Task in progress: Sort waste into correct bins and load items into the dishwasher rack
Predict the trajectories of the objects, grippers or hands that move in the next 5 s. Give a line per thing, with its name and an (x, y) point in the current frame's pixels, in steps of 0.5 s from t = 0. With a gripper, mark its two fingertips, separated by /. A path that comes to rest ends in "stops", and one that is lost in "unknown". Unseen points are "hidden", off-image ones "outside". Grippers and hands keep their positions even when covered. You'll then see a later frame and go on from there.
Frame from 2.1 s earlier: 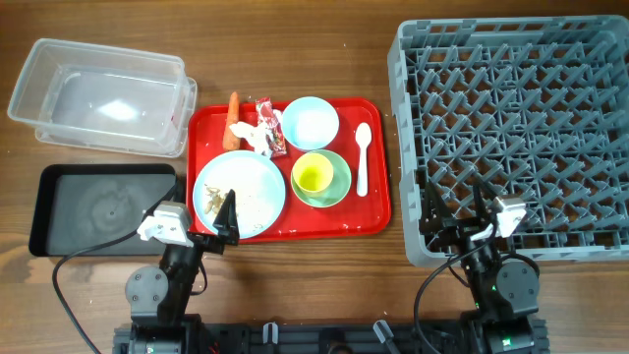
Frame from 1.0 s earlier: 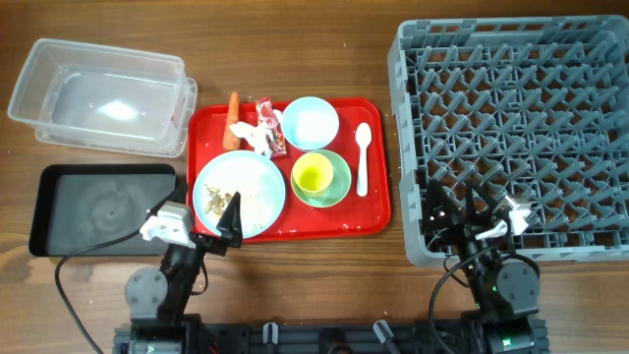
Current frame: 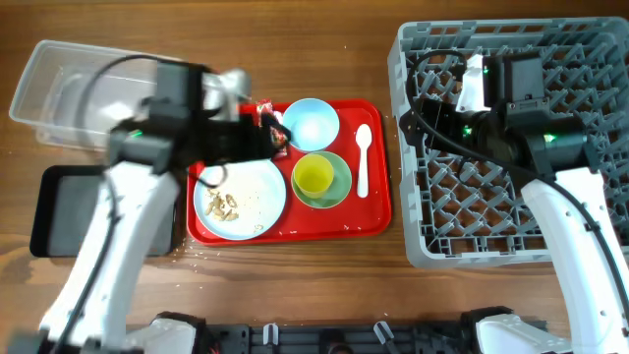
yellow cup: (313, 174) (314, 174) (304, 103) (314, 111) (309, 118) (319, 169) (331, 177) (334, 176) (335, 177) (333, 168) (328, 144)
green bowl: (321, 179) (321, 179) (321, 179) (321, 179) (321, 179) (323, 181) (332, 177) (334, 176) (334, 176) (333, 175) (330, 172)
robot's left gripper: (255, 142)/(289, 137) (298, 171)/(299, 171) (284, 108)/(284, 108) (301, 117)/(301, 117) (299, 111)/(299, 111) (307, 113)/(307, 113) (296, 120)/(302, 118) (302, 166)/(332, 165) (322, 191)/(348, 176) (344, 173)/(345, 173) (337, 160)/(337, 160)
robot's right gripper: (402, 122)/(445, 131) (401, 126)/(445, 135) (368, 116)/(398, 111) (308, 144)/(315, 113) (323, 148)/(337, 119) (305, 144)/(319, 110) (320, 145)/(347, 125) (404, 126)/(450, 140) stops

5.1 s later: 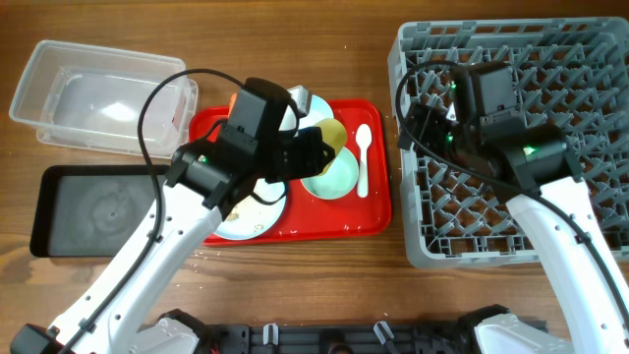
yellow cup: (327, 140) (311, 131) (310, 137) (317, 146) (394, 165) (445, 176) (435, 174) stops
green bowl: (329, 171) (329, 171) (329, 171) (329, 171) (329, 171) (329, 171) (329, 171) (330, 173) (380, 129) (491, 70) (531, 84)
robot's left gripper: (332, 154)/(332, 154) (296, 139)/(296, 139) (300, 149)/(300, 149) (307, 156)/(307, 156) (303, 140)/(312, 147) (286, 137)/(310, 140) (266, 150)/(314, 153) (116, 165)/(158, 126) (109, 168)/(149, 127) stops
robot's right gripper: (402, 125)/(451, 140) (341, 144)/(371, 116) (325, 137)/(339, 100) (316, 156)/(322, 128) (366, 147)/(391, 137) (444, 160)/(478, 173) (385, 131)/(421, 135) (340, 167)/(364, 166) (380, 149)/(381, 149) (571, 99)/(572, 99) (542, 93)/(542, 93)

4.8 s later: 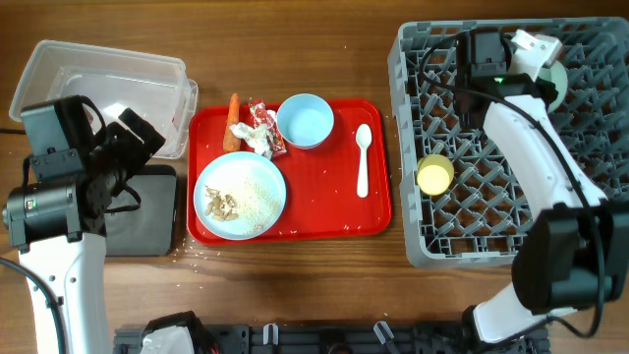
green bowl: (546, 85) (508, 87) (478, 102) (478, 102) hidden (478, 102) stops
light blue bowl: (305, 121) (305, 121) (305, 121) (320, 110) (424, 63) (591, 61) (584, 87) (589, 100) hidden (530, 100) (530, 100)
robot's right gripper: (555, 95)/(555, 95) (502, 104)/(513, 103) (332, 93)/(363, 89) (327, 132)/(328, 132) (487, 67)/(488, 67) (596, 62)/(597, 62) (595, 80)/(596, 80) (562, 94)/(571, 92) (484, 80)/(518, 76) (346, 148)/(373, 147) (360, 162)/(363, 162)

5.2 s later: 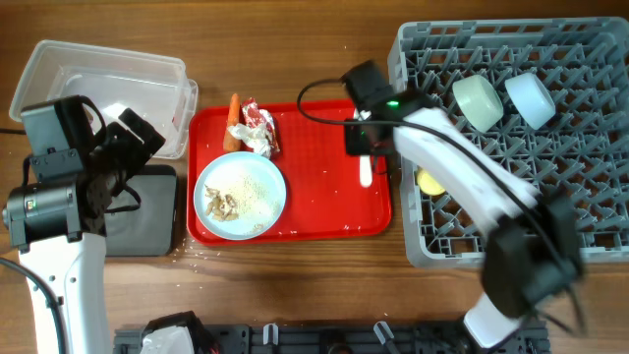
white plastic spoon: (365, 148) (429, 116) hidden hidden hidden hidden hidden hidden hidden hidden hidden
robot's left gripper: (109, 168)/(149, 128) (109, 168)/(149, 128) (109, 168)/(149, 128) (109, 169)/(149, 128) (109, 168)/(149, 128) (109, 168)/(149, 128) (115, 167)/(154, 126) (229, 136)/(268, 127) (260, 143)/(260, 143) (164, 87)/(164, 87) (234, 108)/(262, 100)
robot's right gripper: (363, 143)/(366, 142) (429, 87)/(434, 87) (382, 101)/(434, 89) (444, 130)/(513, 109) (439, 181)/(496, 170) (428, 186)/(480, 176) stops

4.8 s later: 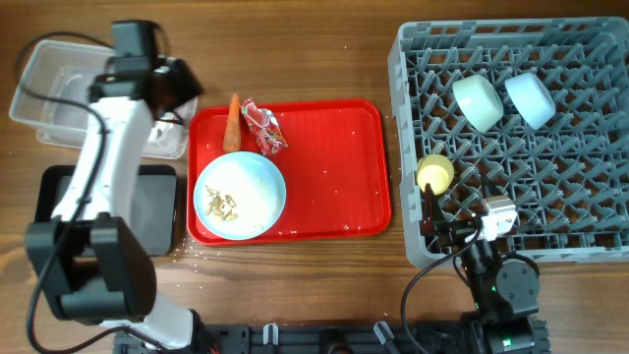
red candy wrapper: (263, 127) (263, 129) (248, 114) (126, 117) (101, 117) stops
carrot: (232, 123) (232, 123) (232, 123) (232, 123) (232, 123) hidden (123, 213) (122, 226) (121, 234) stops
light blue plate: (240, 195) (240, 195) (240, 195) (240, 195) (240, 195) (240, 195) (240, 195) (240, 195) (238, 191) (236, 185) (198, 189)
robot's left gripper: (168, 96)/(192, 82) (257, 135)/(282, 126) (249, 114)/(249, 114) (151, 99)/(170, 83) (222, 130)/(247, 127) (212, 120)/(221, 118) (130, 186)/(136, 177) (158, 187)/(175, 163) (280, 187)/(293, 188) (284, 181)/(284, 181) (265, 180)/(265, 180)

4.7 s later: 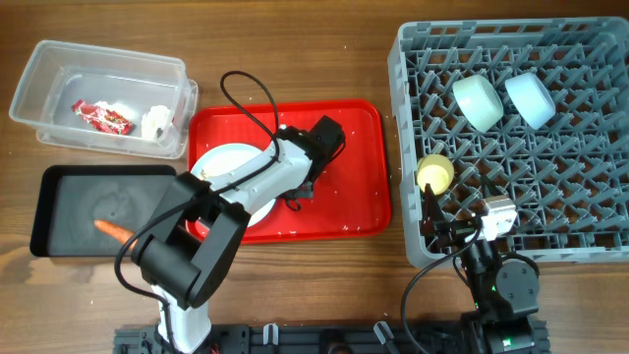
light blue plate: (233, 187) (180, 189) (138, 188) (150, 166) (160, 146) (299, 89) (428, 83) (418, 95) (416, 118) stops
robot's left gripper: (275, 188)/(275, 189) (242, 172)/(242, 172) (157, 157)/(157, 157) (103, 160)/(103, 160) (114, 168)/(114, 168) (330, 66)/(330, 66) (431, 77)/(432, 77) (411, 82)/(421, 76) (302, 107)/(339, 92) (184, 142)/(242, 139) (143, 171)/(198, 167)

